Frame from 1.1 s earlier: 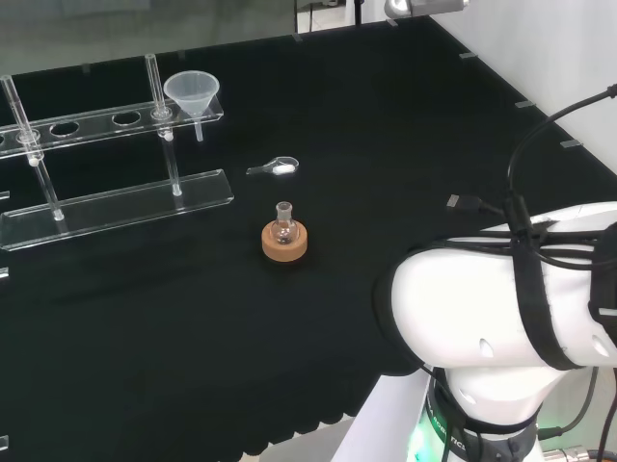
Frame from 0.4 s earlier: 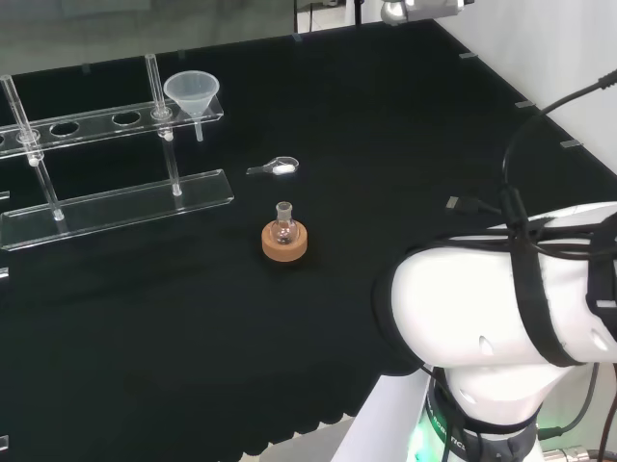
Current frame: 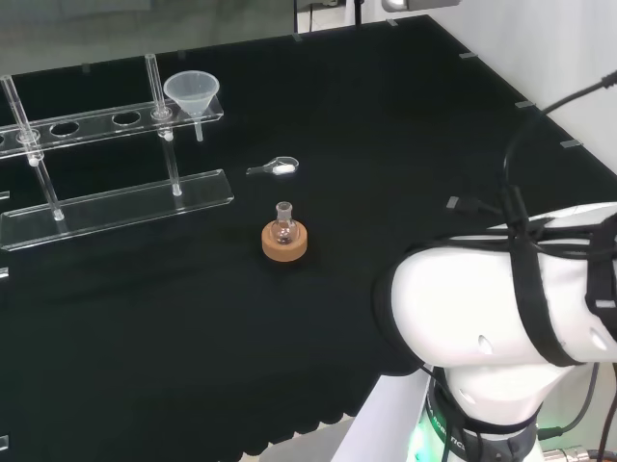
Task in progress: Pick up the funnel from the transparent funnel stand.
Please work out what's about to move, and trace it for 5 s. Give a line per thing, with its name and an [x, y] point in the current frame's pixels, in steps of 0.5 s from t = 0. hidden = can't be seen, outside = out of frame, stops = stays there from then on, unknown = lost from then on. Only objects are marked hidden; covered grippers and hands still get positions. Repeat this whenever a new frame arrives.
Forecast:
robot's hand: outside outside outside outside [200, 17] [186, 41] [178, 59] [180, 67] [176, 76] [180, 81] [187, 84]

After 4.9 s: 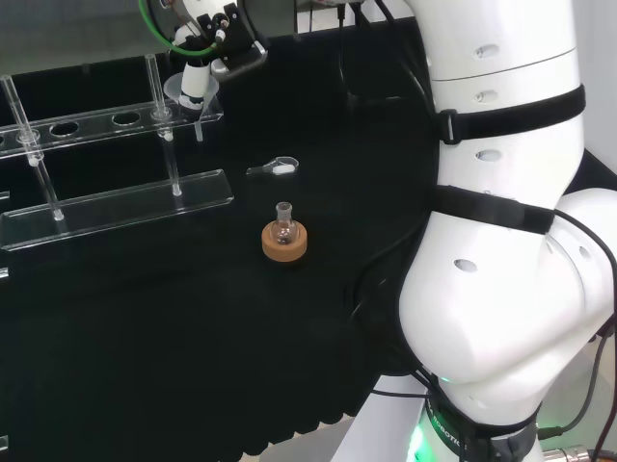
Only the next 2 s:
translucent plastic funnel: [193, 96] [193, 96] [192, 96] [190, 84] [187, 64]
robot's hand: [181, 82] [188, 86] [192, 90] [196, 86] [189, 43]

